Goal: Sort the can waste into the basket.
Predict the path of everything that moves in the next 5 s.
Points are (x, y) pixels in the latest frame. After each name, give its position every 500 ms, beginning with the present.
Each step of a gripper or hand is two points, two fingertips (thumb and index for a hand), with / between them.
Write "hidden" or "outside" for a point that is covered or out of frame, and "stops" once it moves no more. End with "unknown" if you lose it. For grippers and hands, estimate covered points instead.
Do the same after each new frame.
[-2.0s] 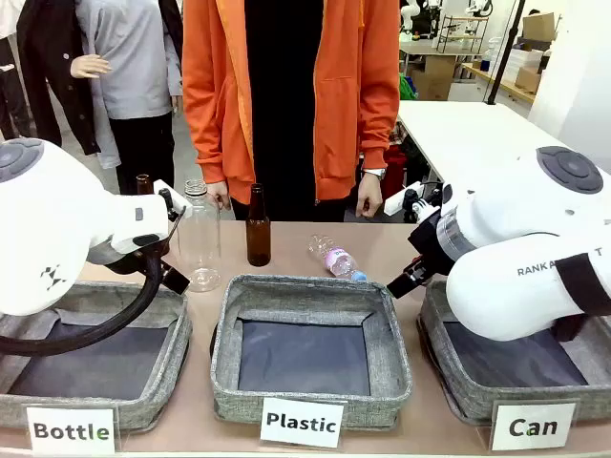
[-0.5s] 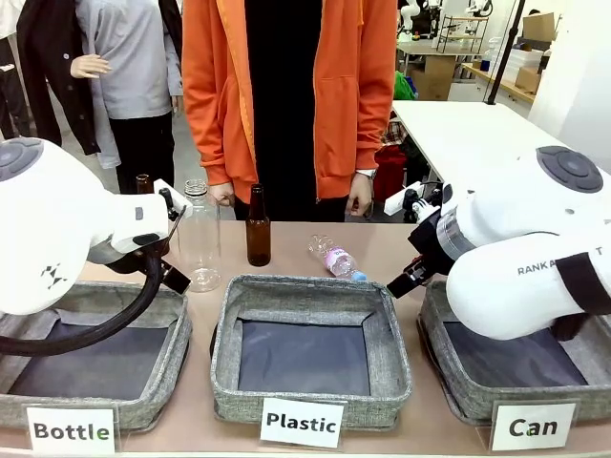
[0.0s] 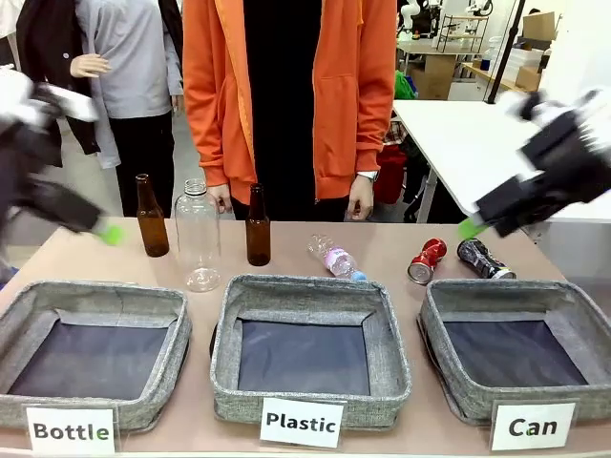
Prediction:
small plastic bottle with blue cap: (336, 259) (336, 259) (336, 259) (336, 259) (336, 259) (336, 259) (333, 218) (327, 23) (330, 59) (335, 208) (339, 357)
hand on the left: (230, 211)/(221, 212) (229, 212)/(221, 213) (229, 212)/(221, 213) (228, 212)/(221, 213) (227, 211)/(219, 213) (223, 209)/(216, 210) (222, 208)/(216, 209) (224, 210)/(218, 211) (223, 210)/(217, 211) (221, 197)/(215, 198) (219, 184)/(214, 185)
hand on the right: (349, 217)/(357, 219) (350, 216)/(358, 219) (350, 216)/(358, 219) (351, 215)/(359, 219) (364, 198)/(373, 202) (327, 237)/(362, 247) (320, 214)/(350, 227) (350, 31)/(311, 35) (354, 73)/(313, 76) (339, 209)/(337, 221) (325, 345)/(362, 365)
robot's left gripper: (130, 246)/(98, 233) outside outside outside stops
robot's right gripper: (489, 236)/(454, 237) outside outside outside outside (594, 237)/(544, 223) (568, 231)/(520, 223) (540, 250)/(496, 245) (509, 262)/(470, 261) (503, 270)/(465, 270) (488, 273)/(479, 273)

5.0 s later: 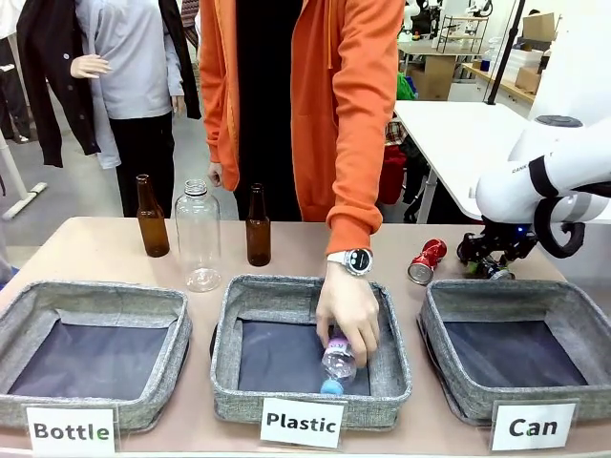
small plastic bottle with blue cap: (339, 357) (333, 357) (322, 347) (319, 345) stops
crushed black can: (485, 261) (498, 251) (527, 224) (563, 251) (573, 282) (563, 318) (554, 368) stops
brown glass bottle: (258, 229) (258, 229) (258, 229) (258, 229) (258, 229) (258, 229) (258, 229) (258, 229) (258, 229) (264, 164) (274, 10)
hand on the left: (219, 184)/(214, 185) (220, 188)/(215, 191) (220, 204)/(214, 207) stops
hand on the right: (325, 345)/(362, 365) (328, 309)/(364, 328) (345, 224)/(359, 229) (345, 212)/(353, 216) (335, 215)/(343, 220) (321, 212)/(330, 217) (297, 197)/(308, 209) (267, 198)/(276, 222) (260, 212)/(253, 241) (275, 151)/(255, 185) (291, 4)/(256, 19)
robot's right gripper: (488, 273)/(479, 273) (494, 272)/(476, 273) (521, 236)/(502, 237) (587, 251)/(577, 258) (585, 282)/(590, 298) (583, 268)/(593, 299) (581, 266)/(590, 299) (591, 261)/(587, 259) (592, 232)/(595, 183) (579, 224)/(582, 169) (584, 227)/(587, 174)

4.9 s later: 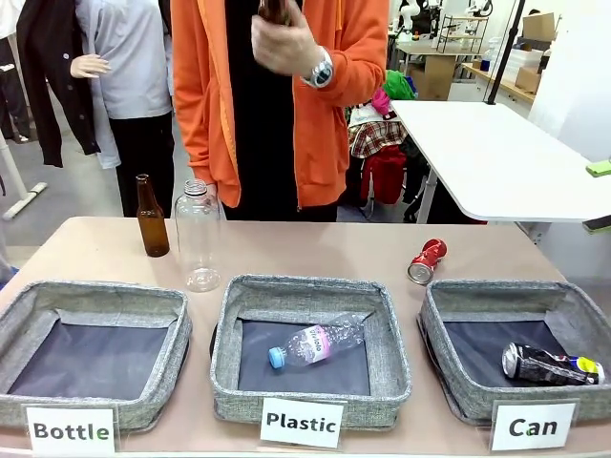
brown glass bottle: (275, 11) (268, 6) (168, 170) (113, 323) (108, 351) (111, 351) (115, 352) (118, 353) stops
hand on the right: (292, 5)/(258, 21) (289, 3)/(247, 12) (168, 156)/(179, 189) (125, 307)/(122, 337) (162, 315)/(155, 338) (211, 289)/(209, 306) (261, 263)/(263, 275) (310, 237)/(317, 244) (331, 220)/(342, 224) (276, 205)/(285, 218) (210, 207)/(223, 239)
robot's right gripper: (584, 227)/(586, 174) (584, 227)/(587, 174) (560, 228)/(541, 181) (487, 230)/(446, 199) (463, 244)/(426, 220) (451, 260)/(415, 240) (446, 264)/(411, 245) (442, 270)/(407, 252) (430, 271)/(421, 267) (427, 270)/(426, 270) (435, 267)/(425, 262)

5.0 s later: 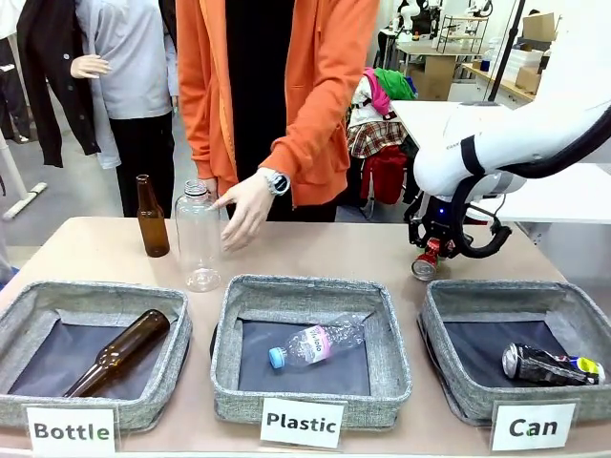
crushed red can: (431, 257) (496, 215) (566, 262) (565, 262) (561, 282) (520, 324) (516, 322) stops
large clear plastic bottle: (199, 237) (199, 237) (242, 124) (282, 55) (323, 267) (315, 363) (305, 366) (298, 368) stops
brown glass bottle: (151, 219) (151, 219) (151, 219) (151, 219) (151, 219) (151, 219) (151, 219) (151, 219) (151, 219) (151, 219) (157, 175)
hand on the left: (217, 203)/(210, 205) (211, 198)/(204, 200) (215, 208)/(207, 209) (216, 210)/(208, 212) (213, 204)/(205, 205) (209, 185)/(204, 186) (211, 199)/(204, 201) (214, 212)/(205, 214) (213, 215)/(204, 216) (193, 202)/(183, 204) (176, 158)/(178, 164)
hand on the right: (210, 207)/(223, 239) (196, 230)/(200, 250) (260, 111)/(234, 146) (313, 50)/(256, 69) (316, 239)/(362, 277) (310, 339)/(328, 380) (336, 261)/(349, 278) (350, 200)/(359, 200) (340, 213)/(347, 217) (338, 220)/(347, 223) (338, 219)/(346, 223)
robot's right gripper: (435, 267)/(425, 262) (494, 229)/(481, 225) (570, 276)/(563, 278) (567, 272)/(570, 279) (569, 271)/(573, 283) (567, 262)/(578, 286) (586, 270)/(598, 265) outside (567, 164)/(586, 95) (575, 179)/(590, 109) (578, 177)/(593, 108)

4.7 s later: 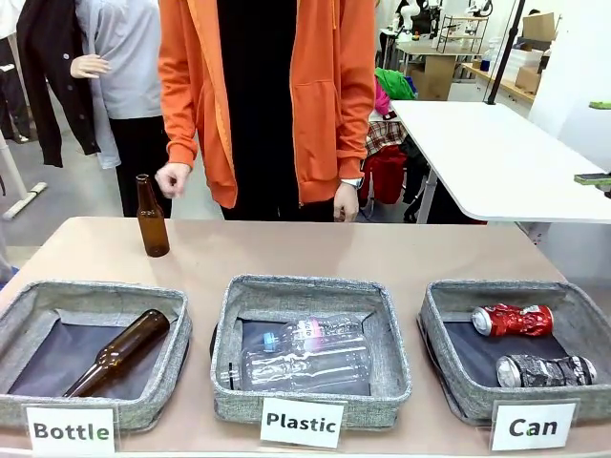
brown glass bottle: (151, 219) (161, 145) (172, 70) (122, 187) (73, 303) (53, 346) (61, 344) stops
hand on the left: (181, 194)/(170, 197) (172, 134)/(184, 143) (163, 74)/(198, 89) (131, 187)/(128, 200) (98, 299)/(59, 311) (137, 241)/(103, 254) (191, 194)/(178, 202) (205, 214)/(197, 216) (209, 216)/(201, 219) (216, 215)/(207, 219) (221, 214)/(211, 219)
hand on the right: (337, 219)/(346, 223) (338, 219)/(347, 223) (340, 219)/(348, 223) (337, 210)/(344, 215) (334, 200)/(340, 207) (327, 205)/(333, 212) (327, 213)/(333, 220) (335, 213)/(340, 221) (342, 213)/(348, 220) (348, 215)/(356, 222) (351, 216)/(361, 222)

